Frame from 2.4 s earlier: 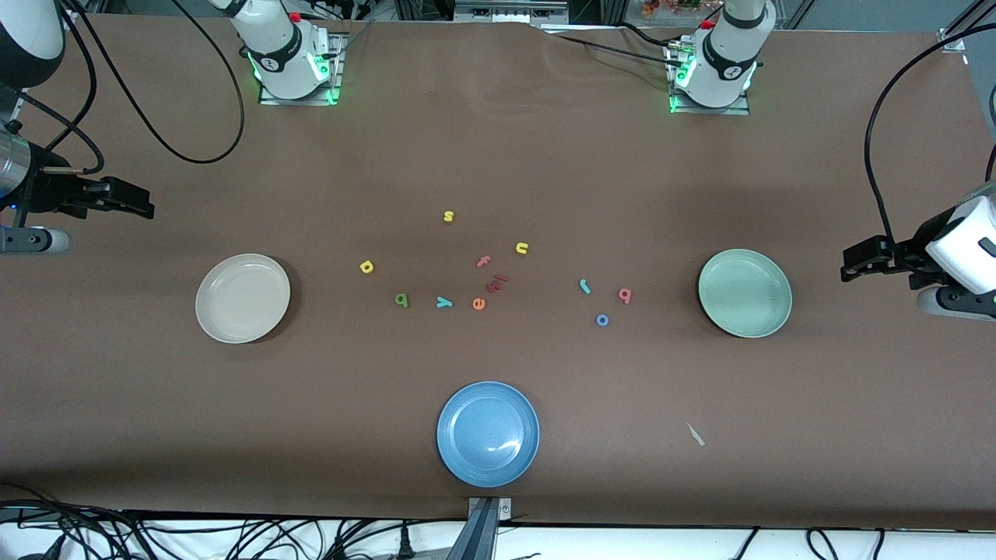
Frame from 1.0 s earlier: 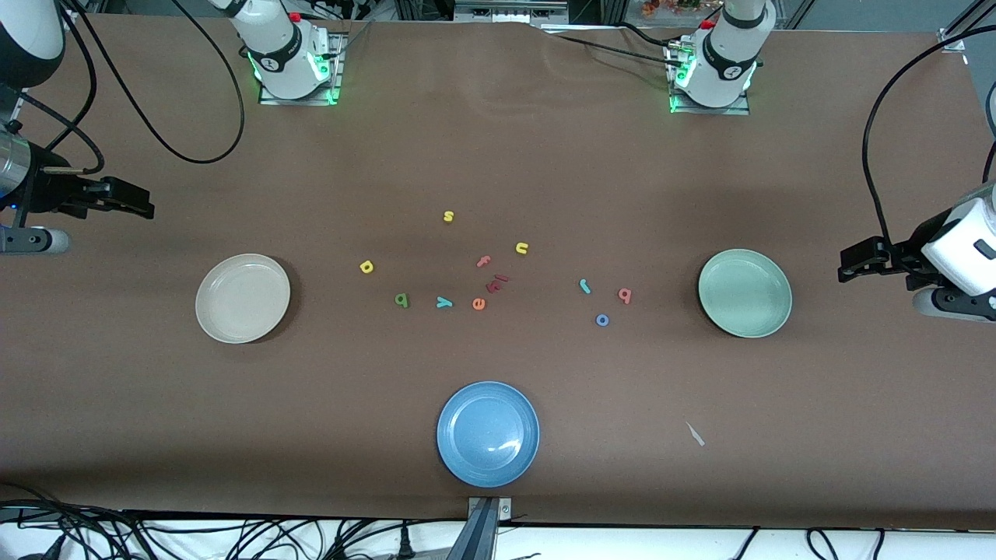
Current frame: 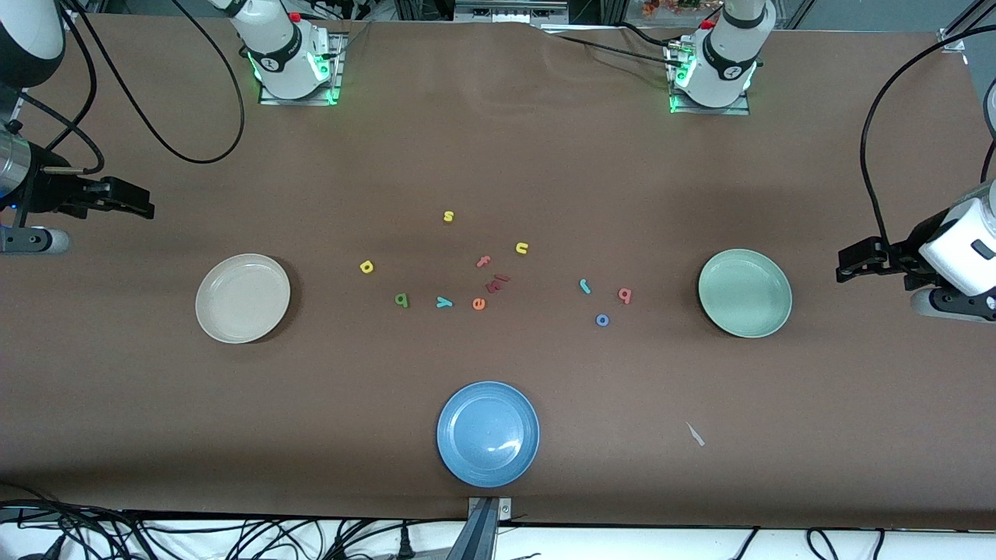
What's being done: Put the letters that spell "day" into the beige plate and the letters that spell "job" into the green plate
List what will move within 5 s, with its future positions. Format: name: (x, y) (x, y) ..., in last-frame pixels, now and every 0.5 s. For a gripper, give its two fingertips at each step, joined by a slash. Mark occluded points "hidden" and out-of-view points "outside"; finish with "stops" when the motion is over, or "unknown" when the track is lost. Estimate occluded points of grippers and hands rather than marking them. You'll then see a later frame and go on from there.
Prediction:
robot's left gripper: (841, 275)/(904, 283) (836, 275)/(898, 283) (833, 276)/(895, 284) (833, 276)/(895, 284) (832, 277)/(894, 285) (832, 279)/(893, 286) (837, 278)/(899, 286) (837, 278)/(899, 286) (836, 277)/(897, 286) (807, 271)/(867, 282) (807, 271)/(866, 281)

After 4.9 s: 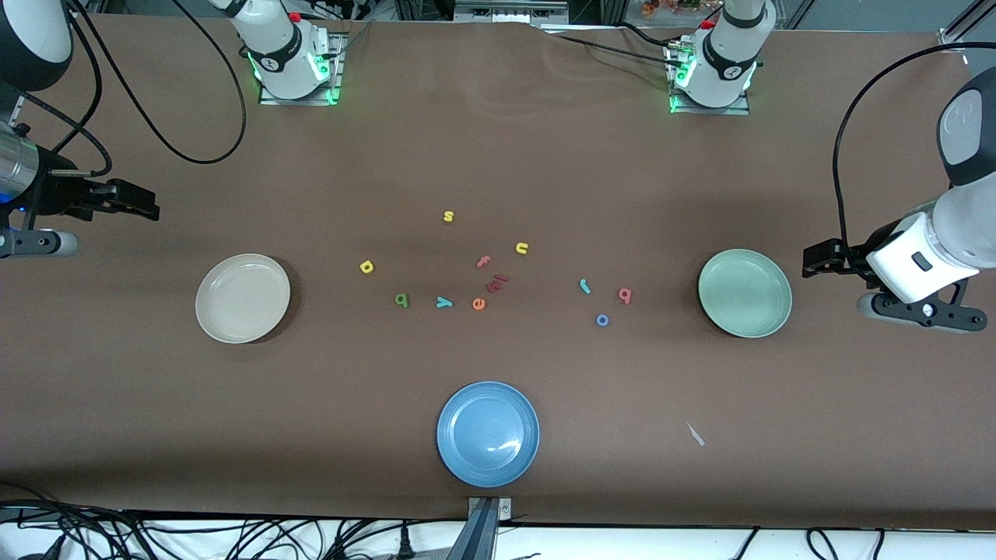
robot's left gripper: (807, 271)/(866, 281) (806, 271)/(865, 281) (802, 270)/(860, 281) (785, 273)/(842, 281) (760, 276)/(815, 282) (708, 276)/(759, 278) (640, 290)/(684, 287) (608, 289)/(642, 286) (615, 298)/(643, 294) (616, 300)/(637, 297) (619, 299)/(629, 298)
robot's right gripper: (95, 215)/(155, 214) (96, 215)/(156, 215) (97, 215)/(157, 215) (101, 216)/(161, 215) (112, 222)/(170, 220) (165, 236)/(220, 230) (219, 243)/(271, 240) (294, 247)/(340, 247) (319, 246)/(362, 246) (344, 258)/(384, 258) (350, 267)/(388, 268)

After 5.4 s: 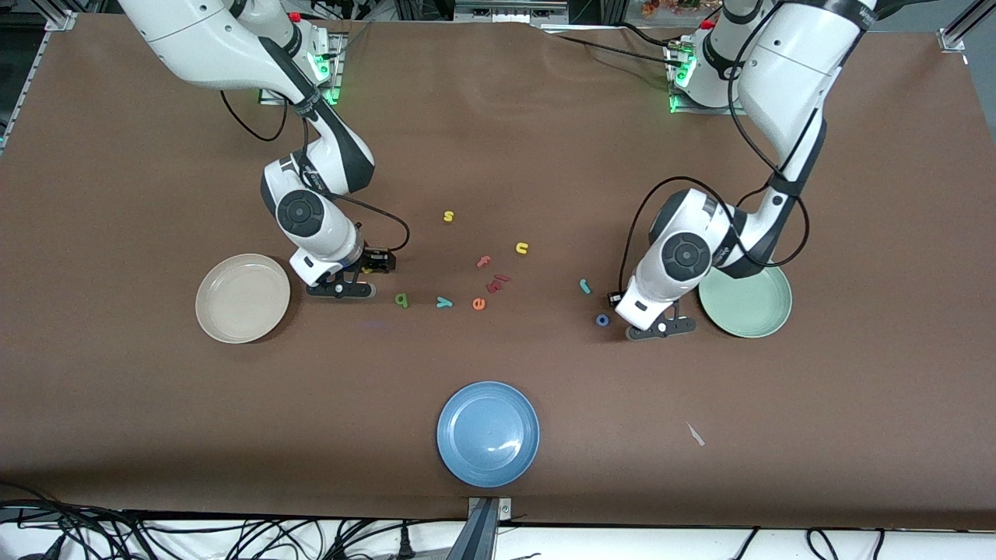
robot's left gripper: (625, 304)/(635, 303) (706, 291)/(718, 291) (762, 282)/(773, 282) (746, 292)/(772, 291) (670, 304)/(710, 291) (611, 327)/(642, 305) (587, 335)/(617, 309) (589, 335)/(614, 313) (591, 325)/(607, 311) stops
robot's right gripper: (351, 268)/(386, 269) (348, 271)/(377, 272) (352, 271)/(374, 272) (354, 271)/(373, 272) (355, 271)/(373, 272) (356, 271)/(373, 271) (358, 271)/(372, 272) (359, 271)/(372, 272) (355, 274)/(368, 274) (290, 293)/(305, 291) (257, 295)/(271, 293)

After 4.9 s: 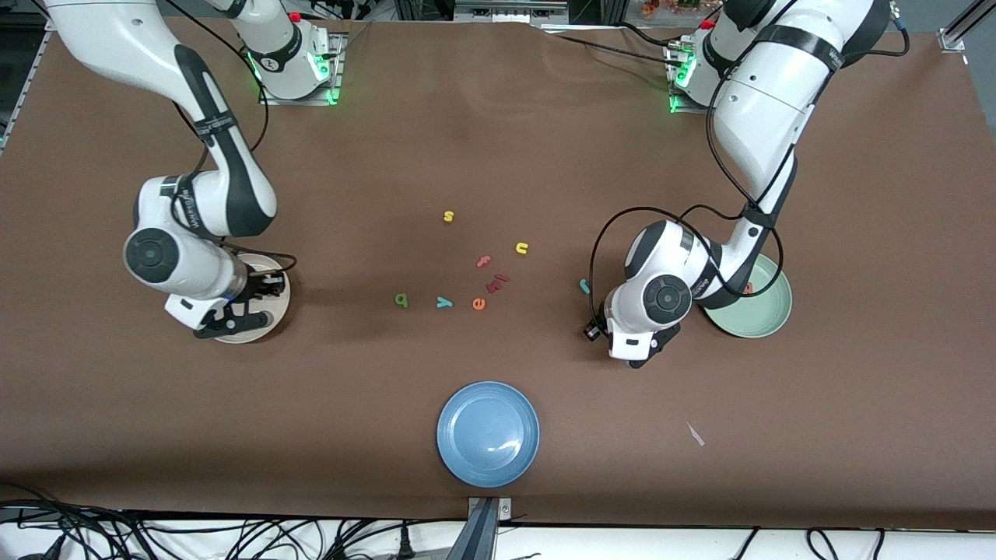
robot's left gripper: (594, 321)/(602, 314) (625, 324)/(635, 317) (719, 294)/(731, 289) (730, 283)/(740, 279) (718, 285)/(750, 274) (640, 289)/(674, 264) (580, 303)/(602, 279) (571, 295)/(592, 277) (574, 290)/(587, 280) (578, 291)/(588, 283) (583, 291)/(585, 289)
robot's right gripper: (260, 295)/(275, 293) (244, 298)/(278, 292) (282, 294)/(324, 291) (336, 299)/(377, 297) (367, 298)/(407, 297) (381, 305)/(419, 300) (384, 306)/(416, 300) (389, 305)/(410, 301) (393, 305)/(404, 303) (386, 303)/(397, 301) (342, 310)/(354, 308)

